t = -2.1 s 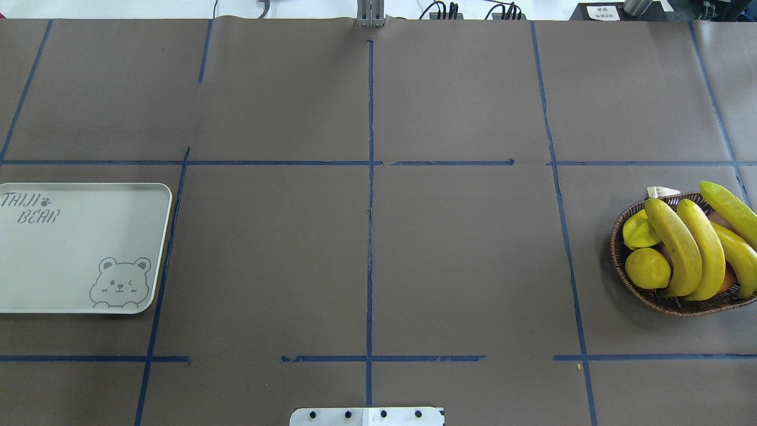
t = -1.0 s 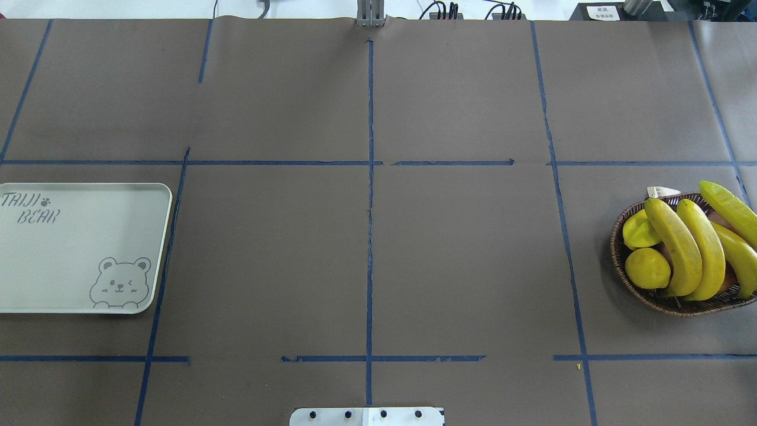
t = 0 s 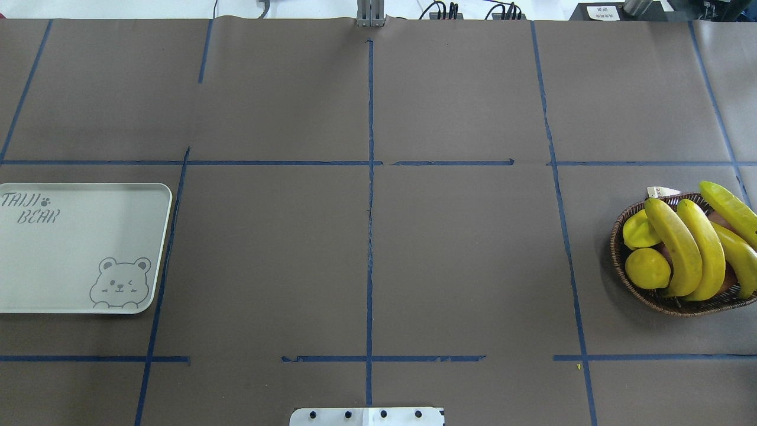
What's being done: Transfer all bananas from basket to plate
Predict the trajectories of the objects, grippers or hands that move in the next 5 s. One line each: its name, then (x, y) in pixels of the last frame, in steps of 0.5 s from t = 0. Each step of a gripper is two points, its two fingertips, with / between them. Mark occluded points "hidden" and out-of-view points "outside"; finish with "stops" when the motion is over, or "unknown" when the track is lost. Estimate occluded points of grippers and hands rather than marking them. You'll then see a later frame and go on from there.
bright yellow banana: (732, 212) (732, 213) (732, 215) (731, 212) (734, 204) (746, 167) (727, 143) (650, 158) (544, 171) (466, 183) (407, 194)
robot's left gripper: outside outside outside outside outside outside outside outside outside/(16, 142) (87, 138)/(121, 131) (189, 143)/(225, 125)
robot's right gripper: (754, 239)/outside (749, 245)/outside (750, 246)/outside (749, 242)/outside (754, 235)/outside outside (751, 180)/outside (644, 177)/(656, 171) (529, 187)/(544, 183) (460, 204)/(475, 203) (397, 215)/(413, 216)

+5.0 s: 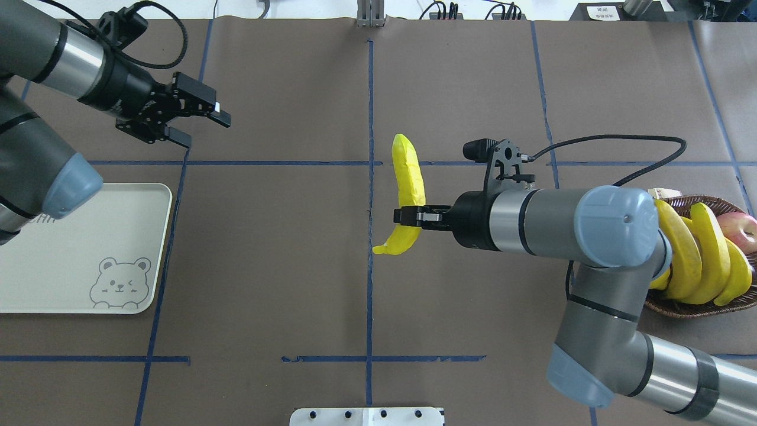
bright yellow banana: (407, 194) (367, 190) (339, 188) (334, 192) (332, 194) (331, 197) (326, 200) (286, 202) (197, 206) (121, 217) (52, 216)
robot's left gripper: (189, 143)/(226, 125) (259, 152)/(297, 129) (295, 168)/(335, 143) (318, 189)/(358, 167) (328, 189)/(356, 175) (332, 185)/(348, 177) (329, 181)/(344, 173) (296, 181)/(310, 173) (194, 184)/(210, 176) (114, 200)/(131, 191) (22, 181)/(39, 171)
robot's right gripper: (397, 215)/(413, 216) (352, 211)/(368, 213) (327, 208)/(344, 210) (319, 211)/(337, 213) (318, 215)/(335, 217) (317, 215)/(335, 218) (307, 210)/(351, 219) (340, 200)/(382, 210) (417, 173)/(461, 183) (517, 170)/(562, 171) (619, 174)/(662, 167)

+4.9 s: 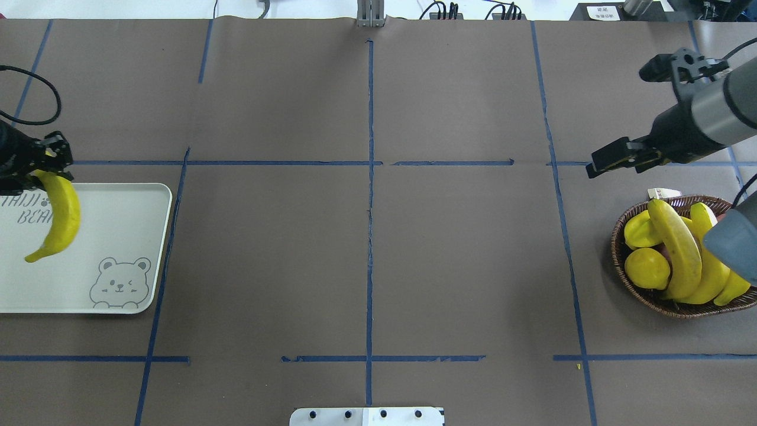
bright yellow banana: (59, 214) (34, 221) (8, 228) stops
robot's left gripper: (45, 186)/(62, 176) outside/(15, 178) outside outside/(6, 199) outside/(22, 168) (1, 178)/(40, 157) (13, 181)/(51, 161) (13, 182)/(52, 161) (14, 183)/(53, 163) stops
robot's right gripper: (594, 173)/(638, 168) (646, 179)/(688, 169) (649, 180)/(691, 170) (653, 181)/(695, 171) (692, 203)/(735, 190) (688, 226)/(734, 215) (663, 254)/(706, 245) (664, 265)/(699, 256) (665, 268)/(698, 259) (668, 266)/(689, 261) (673, 254)/(694, 249)

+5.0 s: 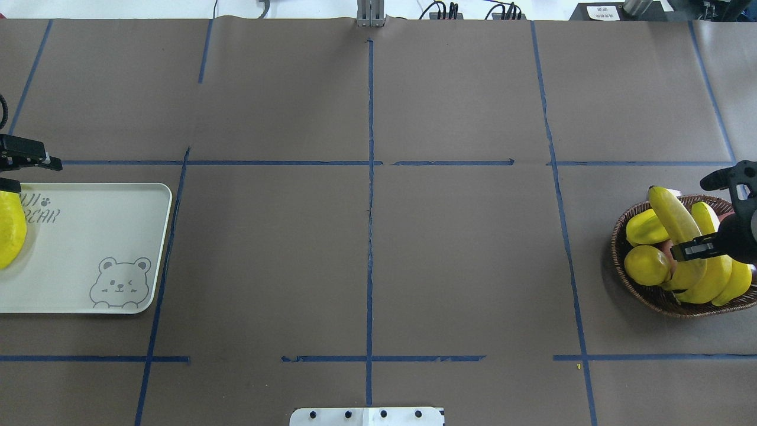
golden yellow banana: (681, 238) (664, 208) (567, 199) (459, 192) (373, 191) (332, 197) (314, 203) (313, 204) (308, 205) (301, 206) (293, 207)
robot's left gripper: (18, 186)/(57, 166) (34, 184)/(71, 166) (91, 167)/(125, 149) (149, 163)/(182, 140) (231, 161)/(265, 135) (297, 164)/(332, 141) (304, 171)/(334, 155) (310, 178)/(336, 164) (317, 183)/(339, 172) (321, 182)/(334, 176) (313, 182)/(326, 175)
robot's right gripper: (673, 254)/(694, 249) (658, 224)/(678, 220) (560, 202)/(579, 199) (435, 203)/(456, 203) (356, 209)/(377, 210) (313, 214)/(334, 216) (302, 216)/(323, 218) (300, 217)/(321, 218) (301, 217)/(322, 218) (297, 216)/(328, 219) (296, 218)/(346, 222)

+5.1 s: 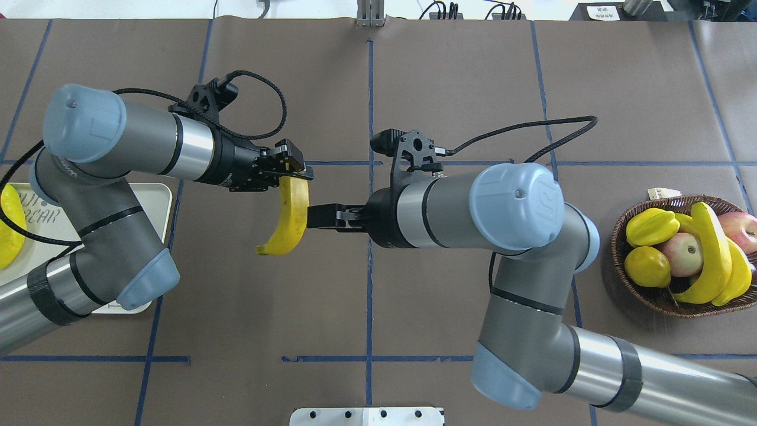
golden yellow banana: (291, 207) (228, 200) (101, 211) (41, 226) stops
robot's left gripper: (299, 181)/(312, 174) (211, 174)/(224, 165) (95, 185)/(108, 175) (28, 201)/(42, 191) (18, 203)/(37, 189) (12, 173)/(49, 142) (56, 160)/(92, 131) (73, 167)/(109, 140) (86, 171)/(123, 144) stops
robot's right gripper: (311, 221)/(360, 224) (387, 207)/(435, 214) (471, 198)/(520, 199) (512, 201)/(561, 198) (519, 199)/(569, 196) (589, 220)/(639, 210) (656, 250)/(707, 240) (680, 250)/(723, 247) (690, 262)/(731, 260) (688, 272)/(729, 270) (689, 275)/(726, 273)

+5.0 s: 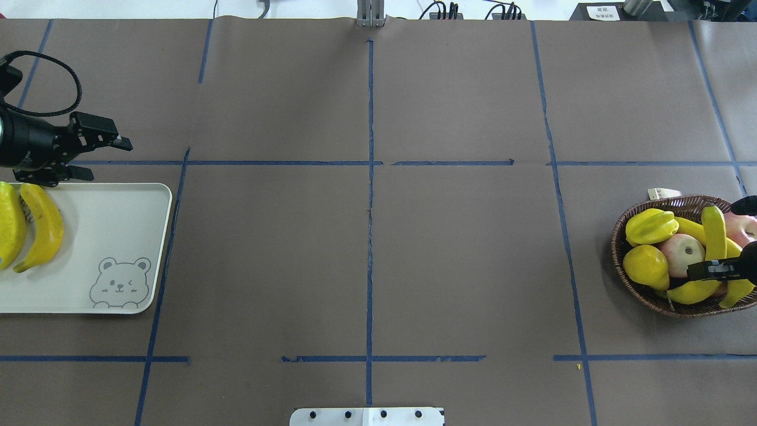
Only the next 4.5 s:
dark-tipped yellow banana: (708, 260) (710, 265) (708, 265) (713, 268) (717, 266) (725, 259) (740, 260) (742, 221) (667, 178) (543, 183)
robot's left gripper: (92, 174)/(128, 146) (92, 174)/(128, 147) (96, 179)/(132, 152) (104, 184)/(141, 158) (105, 184)/(142, 159) (105, 184)/(142, 159) (106, 184)/(143, 158) (111, 182)/(147, 155) (147, 176)/(183, 149) (199, 164)/(232, 130)
robot's right gripper: (689, 275)/(726, 273) (690, 283)/(721, 280) (697, 282)/(718, 280) (706, 285)/(726, 283) (711, 281)/(729, 279) (719, 274)/(738, 272) (753, 263)/outside outside (665, 192)/(683, 188) (537, 200)/(555, 196)

